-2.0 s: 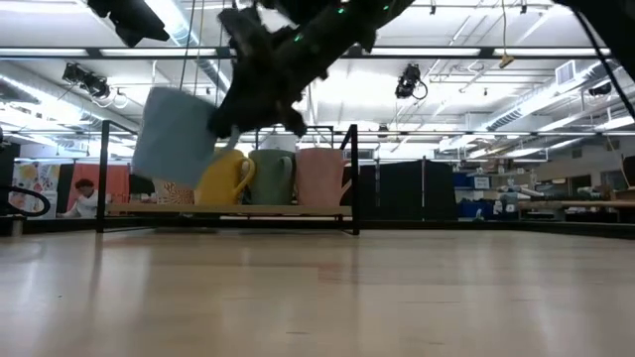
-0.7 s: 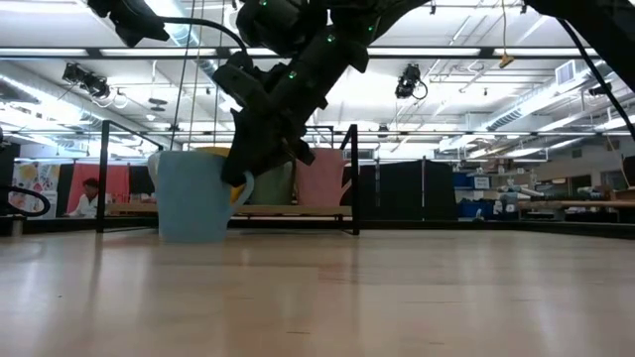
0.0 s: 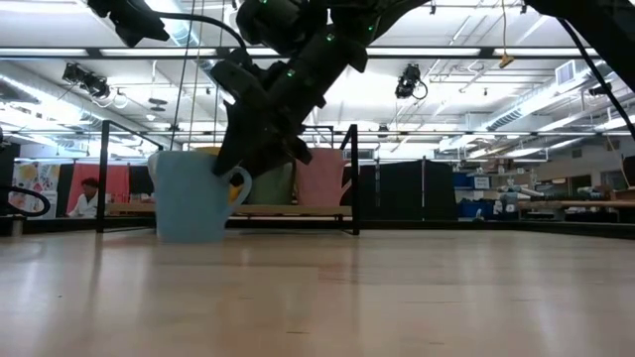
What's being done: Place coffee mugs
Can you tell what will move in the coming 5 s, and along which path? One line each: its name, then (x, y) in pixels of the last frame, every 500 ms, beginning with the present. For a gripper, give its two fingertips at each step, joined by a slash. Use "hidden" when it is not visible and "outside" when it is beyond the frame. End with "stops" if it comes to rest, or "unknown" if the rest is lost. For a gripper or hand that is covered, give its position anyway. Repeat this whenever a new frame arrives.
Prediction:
light blue mug: (195, 196) (190, 196) (189, 196) (189, 196) (189, 196) (189, 196) (189, 196) (187, 196) (165, 187) (163, 137) (159, 126)
robot's left gripper: (169, 39)/(164, 28) (169, 39)/(164, 28) (171, 31)/(167, 18) (196, 25)/(189, 10) (208, 71)/(202, 59) (208, 106)/(204, 98) (204, 148)/(203, 145) (190, 175)/(189, 175) (162, 169)/(160, 169) (156, 121)/(154, 122) (154, 110)/(153, 110)
robot's right gripper: (219, 175)/(235, 185) (213, 139)/(229, 157) (292, 72)/(304, 88) (373, 125)/(383, 130) (420, 155)/(427, 158) (419, 167)/(426, 170) (416, 165)/(423, 169) (415, 165)/(422, 169) (414, 164)/(422, 169) (412, 163)/(419, 168) (410, 161)/(418, 167)

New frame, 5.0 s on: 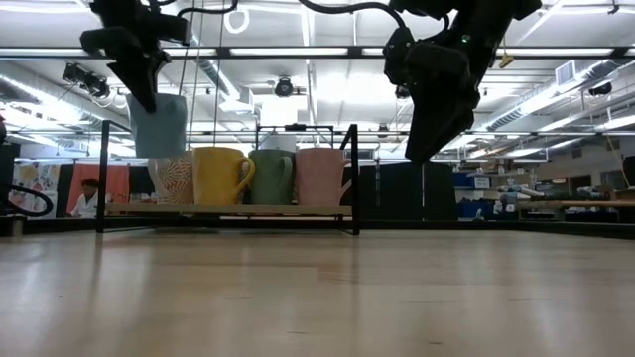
light blue mug: (159, 126) (150, 153) (147, 162) (144, 172) (153, 172) (160, 172) stops
robot's left gripper: (154, 110)/(153, 110) (147, 137)/(146, 137) (149, 149)/(148, 149) (141, 158)/(140, 158) (150, 158)/(149, 158) (160, 156)/(160, 156) (163, 155)/(161, 156) (163, 155)/(161, 156) (197, 98)/(196, 95) (233, 51)/(231, 44) (234, 50)/(232, 42)
robot's right gripper: (410, 161)/(418, 167) (411, 160)/(418, 167) (411, 160)/(418, 167) (411, 160)/(418, 167) (411, 160)/(418, 167) (411, 160)/(418, 167) (411, 160)/(418, 167) (411, 160)/(418, 167) (380, 141)/(388, 151) (363, 3)/(359, 35) outside

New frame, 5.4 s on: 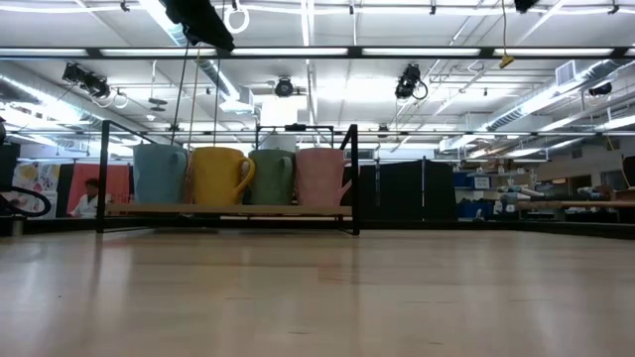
robot's left gripper: (234, 50)/(232, 43) (234, 50)/(232, 43) (234, 50)/(231, 43) (229, 36)/(227, 28) outside outside outside outside (171, 51)/(163, 39) (170, 82)/(160, 71) (172, 86)/(164, 77)
robot's right gripper: outside outside outside/(512, 21) (523, 29)/(500, 52) stops

